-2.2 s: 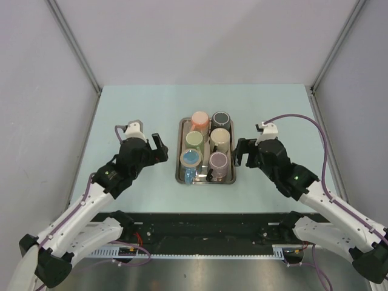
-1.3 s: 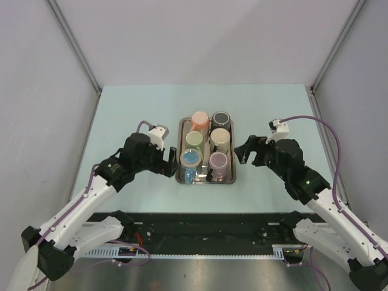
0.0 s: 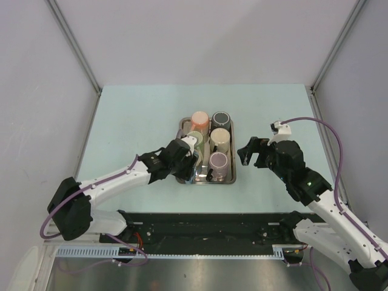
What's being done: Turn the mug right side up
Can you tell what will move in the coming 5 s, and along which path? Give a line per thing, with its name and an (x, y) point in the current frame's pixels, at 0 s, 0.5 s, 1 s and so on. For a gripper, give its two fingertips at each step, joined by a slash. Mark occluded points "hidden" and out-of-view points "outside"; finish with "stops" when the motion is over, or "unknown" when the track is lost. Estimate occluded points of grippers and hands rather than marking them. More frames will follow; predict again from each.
blue butterfly mug: (191, 163) (191, 163) (192, 162) (193, 162) (191, 161) (192, 148) (198, 133) (205, 131) (206, 130) (207, 129) (208, 129)
robot's left gripper: (182, 169)/(193, 174) (183, 170)/(192, 174) (186, 170)/(191, 173) (185, 171)/(189, 173) (182, 166)/(185, 168) (182, 151)/(185, 151) (191, 143)/(192, 143) (199, 145)/(200, 144) (200, 144)/(200, 144) (203, 144)/(203, 144) (205, 146)/(205, 146)
robot's right gripper: (239, 150)/(259, 150) (239, 151)/(259, 151) (240, 151)/(260, 151) (239, 152)/(259, 152) (238, 154)/(258, 153) (241, 152)/(257, 151) (230, 162)/(236, 156) (206, 164)/(212, 158) (206, 152)/(209, 148) (203, 153)/(205, 150) (203, 151)/(203, 149)

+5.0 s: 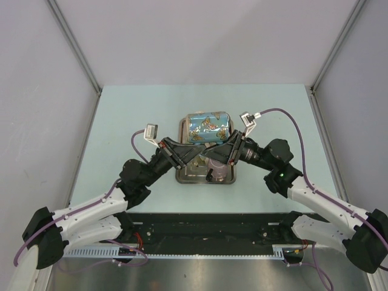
blue butterfly mug: (209, 129) (206, 131) (213, 129) (238, 116) (274, 96) hidden (289, 107) stops
robot's left gripper: (205, 146)/(205, 146) (205, 148)/(205, 148) (201, 150)/(202, 151) (174, 145)/(174, 147) (168, 159)/(177, 155) (162, 164)/(174, 161) (165, 165)/(177, 162) (167, 167)/(180, 164) (166, 167)/(181, 164) (161, 163)/(181, 163) (188, 168)/(206, 176)
robot's right gripper: (203, 151)/(203, 149) (203, 153)/(203, 152) (205, 156)/(205, 155) (228, 138)/(231, 138) (277, 115)/(281, 117) (281, 112)/(284, 114) (280, 120)/(283, 121) (278, 117)/(289, 122) (273, 111)/(288, 118) (239, 133)/(263, 135) (233, 148)/(253, 147)

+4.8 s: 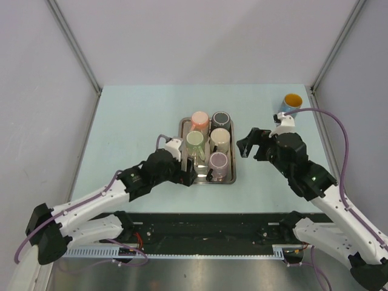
mauve mug with black handle: (218, 165) (218, 165) (218, 165) (218, 165) (219, 165) (219, 166) (220, 166) (219, 164) (215, 151) (203, 137) (202, 136)
robot's left gripper: (179, 168)/(197, 174) (201, 167)/(215, 176) (203, 170)/(213, 177) (209, 165)/(218, 172) (209, 168)/(216, 174) (210, 170)/(214, 174) (212, 172)/(213, 173) (209, 170)/(211, 171) (205, 161)/(206, 162) (200, 149)/(200, 149) (200, 151)/(200, 151)
robot's right gripper: (238, 142)/(258, 143) (234, 153)/(253, 151) (234, 153)/(254, 151) (234, 153)/(253, 151) (234, 153)/(254, 151) (234, 154)/(254, 152) (234, 154)/(254, 152) (233, 156)/(252, 153) (239, 156)/(255, 151) (235, 165)/(245, 158) (210, 168)/(216, 162)

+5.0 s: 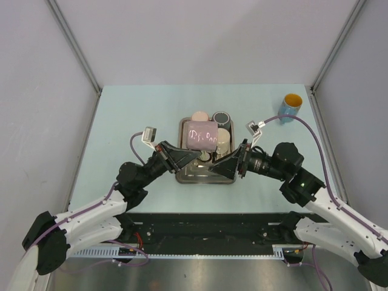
mauve mug with black handle: (202, 136) (204, 138) (201, 135) (200, 136) (200, 138) (201, 141) (222, 128) (244, 116) hidden hidden hidden
robot's left gripper: (201, 151)/(200, 152) (203, 154)/(202, 154) (202, 152)/(202, 152) (201, 152)/(201, 152) (202, 154)/(202, 154) (202, 158)/(202, 158) (196, 154)/(195, 155) (177, 152)/(177, 155) (171, 153)/(176, 154) (167, 160)/(174, 160) (166, 163)/(173, 162)
robot's right gripper: (209, 167)/(215, 162) (201, 160)/(206, 156) (199, 158)/(202, 156) (199, 158)/(200, 157) (201, 160)/(202, 159) (202, 163)/(204, 162) (207, 159)/(208, 158) (229, 145)/(231, 144) (279, 135)/(282, 136) (289, 143)/(292, 144) (290, 142)/(292, 144)

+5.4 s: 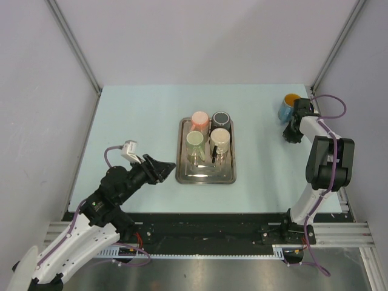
robot's left gripper: (167, 164)/(175, 163) (166, 164)/(174, 164) (160, 165)/(174, 162) (159, 168)/(175, 161) (156, 168)/(170, 160) (155, 170)/(169, 162) stops
robot's right gripper: (288, 140)/(290, 141) (284, 136)/(293, 141) (261, 119)/(275, 124) (226, 153)/(241, 152) (214, 151)/(227, 151) (208, 146)/(220, 148) (214, 146)/(224, 148) (216, 148)/(223, 149) (219, 149)/(222, 149) (220, 149)/(222, 149) (222, 151)/(225, 151)

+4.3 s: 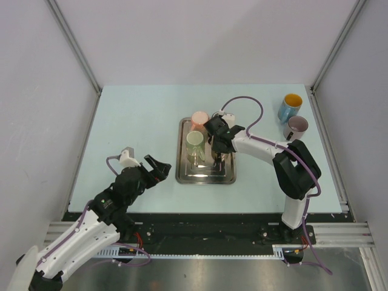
cream mug with black handle: (221, 146) (221, 146) (226, 146) (220, 143) (213, 141) (207, 139) (206, 138) (204, 136) (204, 135) stops
robot's left gripper: (154, 173)/(169, 165) (155, 173)/(170, 165) (156, 171)/(171, 164) (164, 170)/(178, 164) (188, 171)/(196, 172) (204, 167)/(210, 170) (206, 156)/(210, 160) (206, 153)/(209, 156) (207, 153)/(209, 154) (208, 149)/(210, 150) (209, 153)/(211, 155)
robot's right gripper: (219, 149)/(222, 149) (220, 149)/(223, 149) (227, 152)/(230, 152) (229, 156)/(231, 156) (219, 152)/(220, 153) (212, 151)/(213, 151) (211, 149)/(211, 149) stops

